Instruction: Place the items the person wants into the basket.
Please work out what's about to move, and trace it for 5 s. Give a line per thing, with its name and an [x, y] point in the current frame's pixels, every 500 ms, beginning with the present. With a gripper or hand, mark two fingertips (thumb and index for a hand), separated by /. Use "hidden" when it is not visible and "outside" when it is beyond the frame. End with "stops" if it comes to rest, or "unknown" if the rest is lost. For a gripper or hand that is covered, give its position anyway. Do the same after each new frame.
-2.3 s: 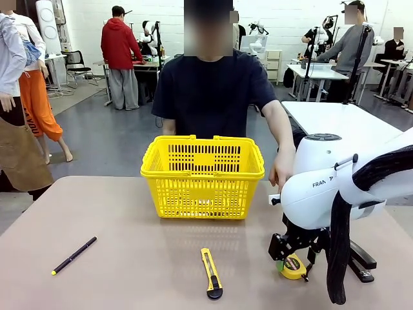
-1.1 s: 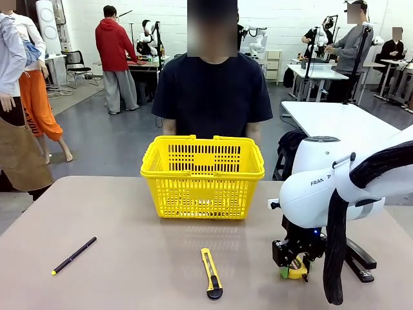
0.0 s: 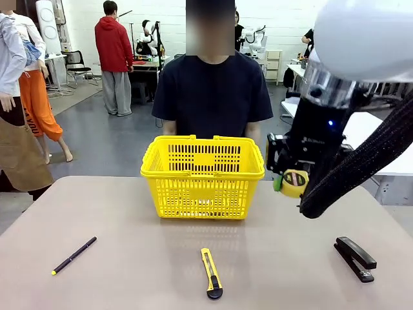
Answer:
yellow tape measure: [294, 183] [290, 172] [288, 172] [250, 158] [217, 149] [203, 143] [203, 145] [205, 146] [215, 167] [216, 182] [214, 177]
robot's right gripper: [309, 195]/[278, 190] [305, 184]/[273, 178] [304, 185]/[272, 179] [273, 167]/[244, 165] [226, 154]/[205, 154] [213, 149]/[193, 148] [212, 150]/[193, 150] [215, 151]/[195, 151] [225, 168]/[206, 170] [226, 181]/[208, 183] [221, 176]/[204, 178]

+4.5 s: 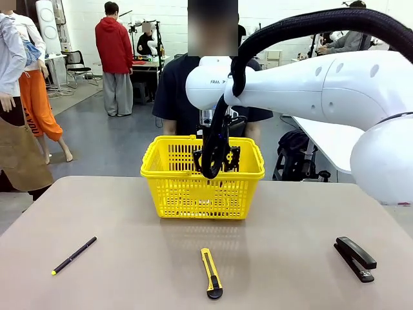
yellow tape measure: [216, 182] [214, 177] [214, 194] [214, 201] stops
robot's right gripper: [226, 181]/[208, 183] [221, 176]/[204, 178] [223, 171]/[197, 174] [221, 167]/[195, 169] [232, 137]/[202, 140] [315, 147]/[280, 150] [341, 156]/[309, 152] stops

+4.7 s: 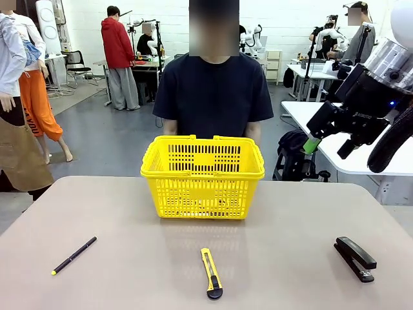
human hand: outside outside outside outside outside outside [236, 116]/[239, 128] [226, 147]/[226, 162] [215, 172]/[214, 190] [207, 176]/[209, 195] [205, 178]/[208, 198]
robot's right gripper: [340, 157]/[308, 151] [340, 157]/[308, 151] [370, 134]/[351, 129] outside outside outside stops

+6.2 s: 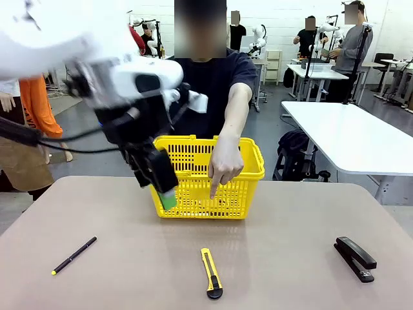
human hand: [210, 177]/[212, 198] [212, 175]/[214, 197] [214, 173]/[216, 196] [215, 174]/[216, 196] [215, 174]/[217, 196] [216, 174]/[217, 196] [217, 174]/[218, 196] [218, 175]/[219, 196] [221, 158]/[221, 175] [224, 131]/[222, 143] outside
robot's left gripper: [170, 207]/[148, 186] [177, 234]/[143, 213] [198, 216]/[163, 207] [203, 217]/[168, 208] [202, 216]/[167, 208] [213, 238]/[176, 233] [221, 253]/[185, 254] [224, 269]/[189, 271] [228, 270]/[193, 274] [225, 274]/[191, 276] [225, 273]/[191, 275]

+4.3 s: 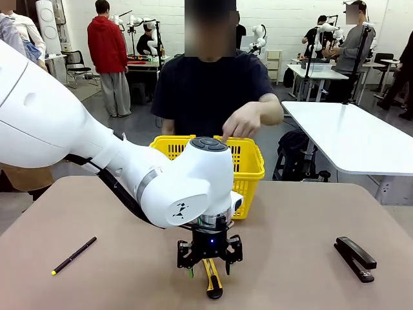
yellow and black utility knife: [212, 274] [212, 274] [212, 274] [212, 274] [212, 274] [211, 271] [210, 236] [210, 187] [212, 181] [206, 167] [194, 146]
robot's left gripper: [227, 272]/[193, 275] [225, 273]/[190, 275] [224, 271]/[190, 273] [215, 270]/[206, 271] [213, 269]/[209, 269] [216, 269]/[207, 269] [219, 240]/[209, 239] [220, 185]/[209, 183] [224, 179]/[212, 178] [222, 172]/[212, 171] [203, 143]/[195, 141]

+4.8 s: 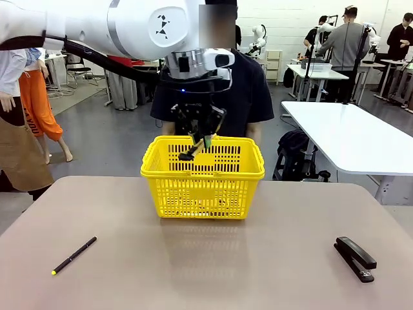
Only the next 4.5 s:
yellow and black utility knife: [197, 147] [190, 145] [188, 149] [189, 151] [189, 162] [190, 180] [190, 191] [188, 199] stops
robot's left gripper: [208, 147]/[200, 146] [199, 146]/[193, 143] [196, 151]/[191, 147] [197, 151]/[192, 147] [197, 165]/[192, 161] [195, 181]/[191, 177] [195, 190]/[192, 187] [199, 189]/[193, 182] [204, 184]/[192, 171] [205, 181]/[189, 168]

